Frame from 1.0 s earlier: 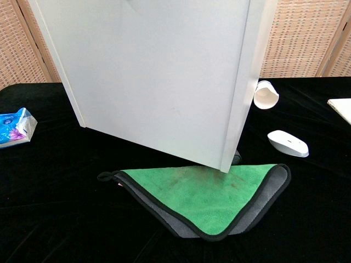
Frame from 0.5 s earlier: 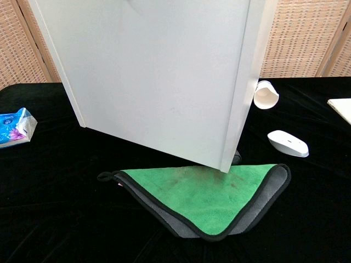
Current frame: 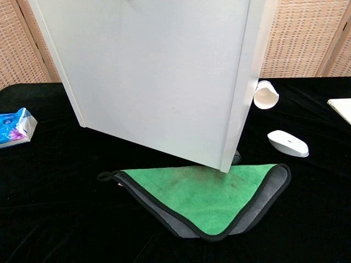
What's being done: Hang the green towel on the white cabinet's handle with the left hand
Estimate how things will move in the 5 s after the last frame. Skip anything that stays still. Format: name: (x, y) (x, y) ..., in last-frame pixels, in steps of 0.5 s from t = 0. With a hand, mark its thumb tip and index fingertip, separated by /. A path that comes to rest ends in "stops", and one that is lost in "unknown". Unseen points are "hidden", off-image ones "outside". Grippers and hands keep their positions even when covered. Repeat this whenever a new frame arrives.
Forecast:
green towel with dark trim: (204, 195) (204, 195) (204, 195) (204, 195) (205, 194) (206, 194) (206, 192) (187, 181) (153, 158) (144, 139) (151, 134)
left five-fingered robot hand: outside (38, 172)/(55, 146) (95, 175)/(104, 160) (116, 181)/(125, 166) (123, 181)/(134, 169) (126, 179)/(135, 171) (126, 168)/(134, 163) (111, 139)/(120, 134) (92, 83)/(105, 79) (109, 45)/(123, 44) (133, 37)/(147, 38)

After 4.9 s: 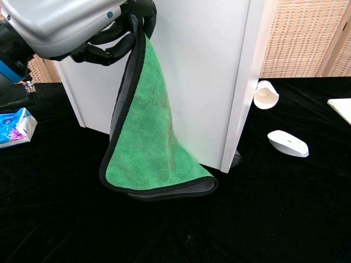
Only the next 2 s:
left five-fingered robot hand: (133, 37)/(147, 37) (133, 38)/(146, 39) (130, 53)/(142, 53) (101, 71)/(119, 15) outside

